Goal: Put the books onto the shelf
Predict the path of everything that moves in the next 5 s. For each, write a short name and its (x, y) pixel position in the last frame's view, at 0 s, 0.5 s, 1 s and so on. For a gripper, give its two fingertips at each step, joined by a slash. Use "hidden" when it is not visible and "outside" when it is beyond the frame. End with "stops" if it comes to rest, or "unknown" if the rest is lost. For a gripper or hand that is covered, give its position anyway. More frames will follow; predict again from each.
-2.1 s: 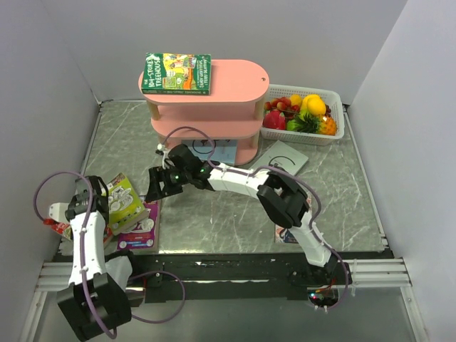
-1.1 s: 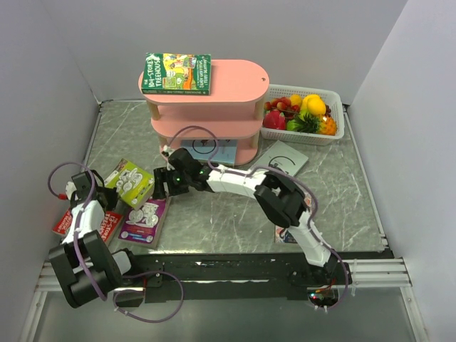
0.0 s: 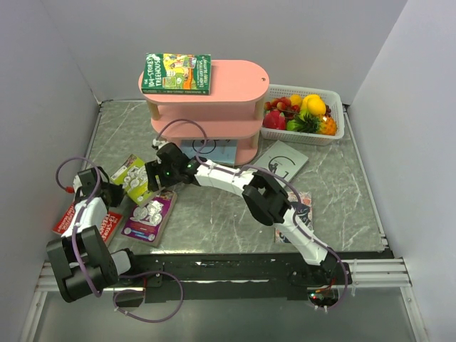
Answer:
lime green book: (138, 180) (142, 183) (153, 198) (175, 218) (205, 205) (204, 211) (201, 208) (199, 211) (197, 198) (199, 191) (199, 190)
purple book: (150, 217) (149, 221) (150, 230) stops
robot's left gripper: (125, 193)/(125, 193) (127, 194)/(127, 194) (129, 201)/(129, 200) (141, 191)/(146, 176) (161, 191)/(165, 179) (174, 192)/(174, 188) (178, 195)/(176, 194) (189, 206)/(188, 207) (185, 189)/(183, 191) (187, 183)/(186, 184) (187, 183)/(186, 184)
robot's right gripper: (150, 188)/(166, 183) (156, 194)/(163, 192) (167, 205)/(173, 203) (193, 209)/(197, 206) (228, 189)/(231, 189) (227, 195)/(229, 196) (226, 190)/(228, 191) (224, 194)/(225, 195) (237, 189)/(245, 186) (239, 191)/(245, 190) (240, 191)/(244, 188)

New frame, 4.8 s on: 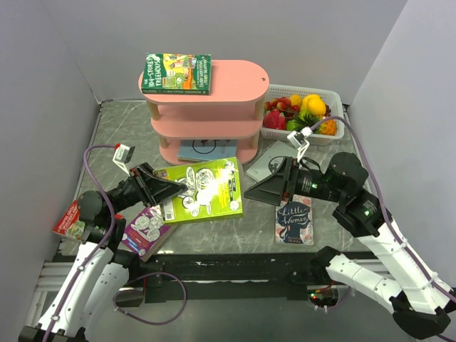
lime green book: (199, 190) (199, 190) (199, 176) (197, 106) (197, 64) (200, 66) (203, 69) stops
robot's left gripper: (187, 183)/(186, 184) (187, 182)/(186, 183) (181, 160)/(183, 164) (101, 122)/(115, 105) (121, 116)/(138, 99) (127, 115)/(144, 98) (130, 116)/(146, 100) (132, 117)/(149, 101) (129, 87)/(143, 71) (139, 70)/(147, 59) (153, 68)/(162, 55)
robot's right gripper: (244, 191)/(248, 188) (230, 192)/(236, 190) (229, 176)/(230, 176) (234, 75)/(235, 76) (222, 68)/(224, 71) (224, 65)/(226, 68) (223, 66)/(230, 77) (234, 63)/(247, 76) (239, 79)/(243, 81) (243, 86)/(244, 86) (236, 81)/(247, 87)

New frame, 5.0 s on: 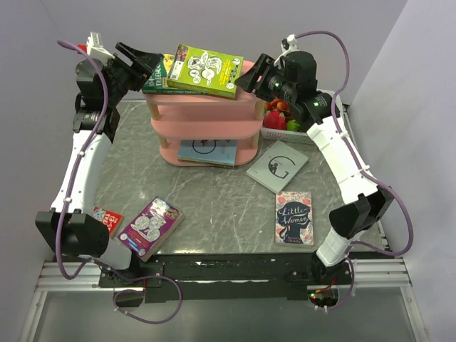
lime green book: (205, 71) (199, 70) (192, 69) (186, 70) (180, 70) stops
robot's left gripper: (152, 68)/(161, 55) (159, 69)/(167, 58) (156, 71)/(165, 60) (148, 72)/(156, 62) (143, 72)/(151, 61) (123, 71)/(131, 57) (120, 87)/(126, 76) (147, 95)/(148, 95) (155, 96)/(155, 96) (155, 89)/(155, 89) (155, 86)/(155, 86)
robot's right gripper: (236, 82)/(248, 87) (226, 78)/(235, 82) (216, 75)/(225, 78) (207, 74)/(216, 76) (202, 74)/(212, 76) (208, 78)/(221, 81) (210, 91)/(210, 91) (195, 111)/(195, 111) (200, 95)/(200, 95) stops

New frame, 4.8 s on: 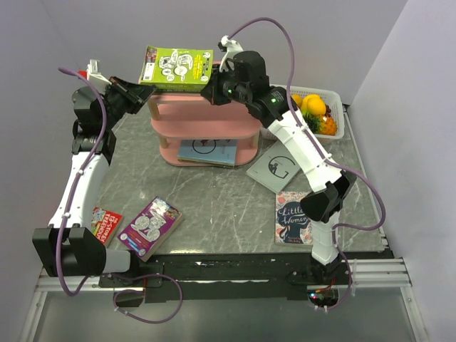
robot's left gripper: (155, 86)/(155, 86) (153, 85)/(153, 85) (152, 83)/(152, 83) (151, 83)/(152, 83) (153, 83)/(153, 83) (153, 82)/(153, 82) (141, 74)/(142, 73) (127, 69)/(129, 66) (130, 74)/(131, 70) stops
robot's right gripper: (202, 93)/(202, 93) (201, 97)/(201, 97) (201, 90)/(201, 90) (202, 88)/(202, 88) (201, 88)/(201, 88) (201, 87)/(201, 87) (206, 90)/(206, 90) (221, 72)/(221, 72) (220, 75)/(220, 75) (214, 74)/(214, 74) (215, 82)/(215, 82)

